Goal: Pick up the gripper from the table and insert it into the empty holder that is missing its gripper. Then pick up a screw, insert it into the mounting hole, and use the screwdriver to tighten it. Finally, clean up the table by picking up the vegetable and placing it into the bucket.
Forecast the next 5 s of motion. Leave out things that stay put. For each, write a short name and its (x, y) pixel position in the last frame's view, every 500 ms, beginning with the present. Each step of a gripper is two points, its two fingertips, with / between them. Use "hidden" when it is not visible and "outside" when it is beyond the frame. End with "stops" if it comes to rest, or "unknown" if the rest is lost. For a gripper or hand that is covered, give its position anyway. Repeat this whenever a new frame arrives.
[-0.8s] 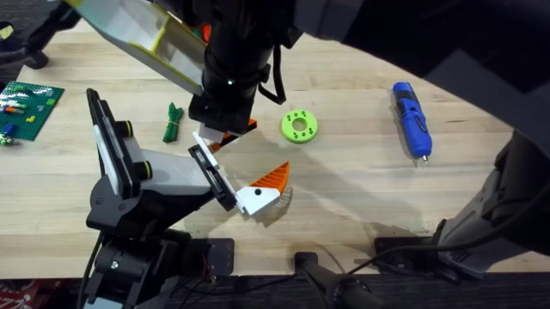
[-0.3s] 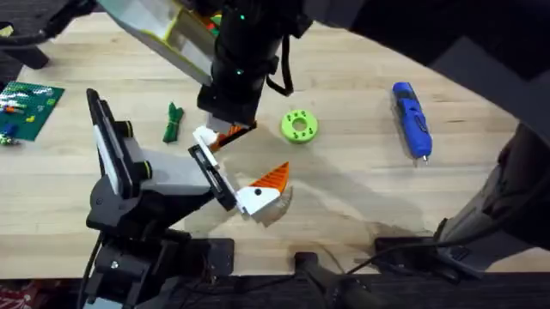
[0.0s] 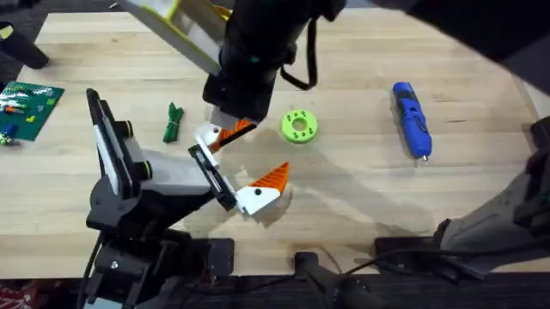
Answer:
right gripper: (235, 118)/(237, 111) (239, 118)/(242, 112) (235, 125)/(237, 119) (233, 129)/(234, 122) (231, 128)/(233, 121) (229, 126)/(230, 119) (225, 124)/(227, 117) (222, 122)/(224, 115) (219, 116)/(221, 110) (216, 109)/(218, 102) (217, 109)/(219, 102)

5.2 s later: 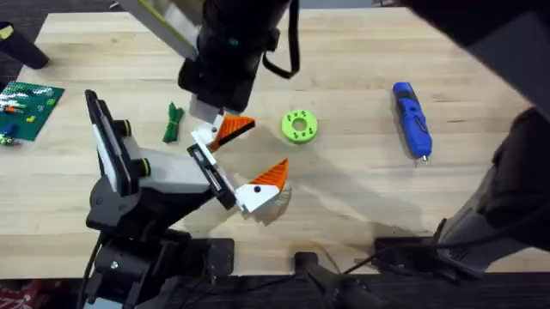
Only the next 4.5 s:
right gripper: (218, 111)/(220, 104) (221, 119)/(223, 112) (222, 120)/(223, 113) (221, 122)/(223, 115) (221, 122)/(223, 115) (221, 125)/(223, 118) (221, 125)/(223, 118) (221, 125)/(223, 118) (221, 128)/(224, 114) (219, 137)/(229, 99)

